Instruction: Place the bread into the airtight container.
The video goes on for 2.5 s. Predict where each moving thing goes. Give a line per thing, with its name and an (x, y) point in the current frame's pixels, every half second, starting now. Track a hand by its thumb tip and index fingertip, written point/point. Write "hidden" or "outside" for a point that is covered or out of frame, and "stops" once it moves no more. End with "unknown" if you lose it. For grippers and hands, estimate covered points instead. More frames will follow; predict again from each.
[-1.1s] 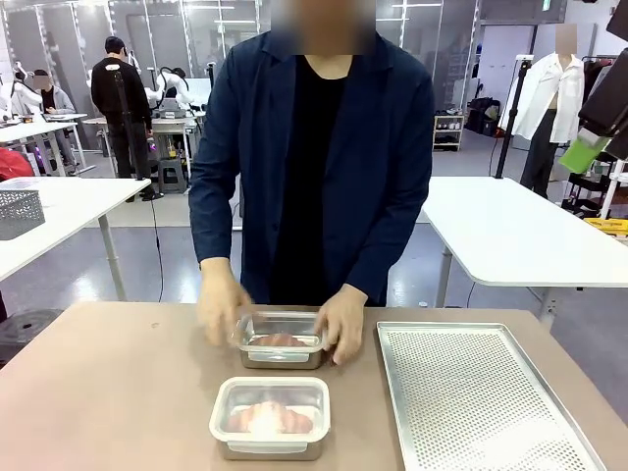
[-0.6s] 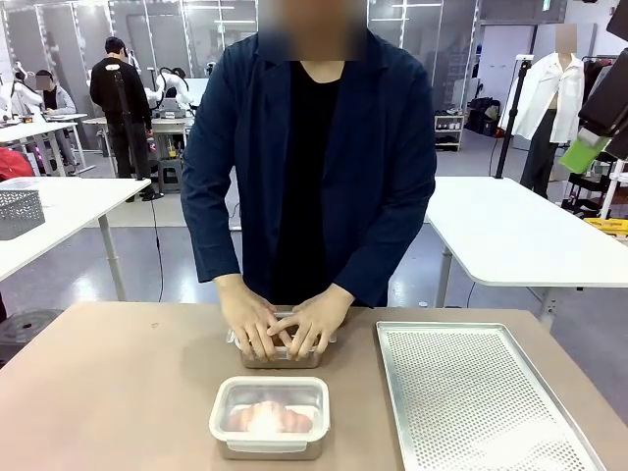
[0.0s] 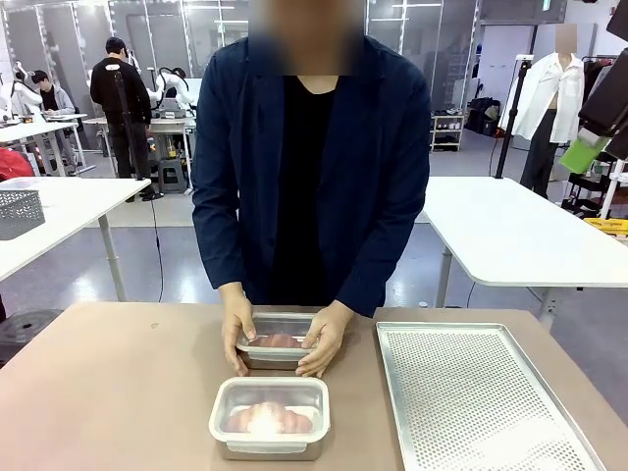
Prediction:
hand on the left: (252, 338)/(241, 372) (244, 325)/(225, 353) (237, 299)/(231, 304) (244, 299)/(238, 304) (251, 299)/(245, 304) (255, 299)/(249, 304)
hand on the right: (304, 345)/(299, 364) (320, 340)/(323, 369) (370, 279)/(375, 289) (377, 286)/(382, 296) (385, 293)/(389, 302) (390, 297)/(394, 306)

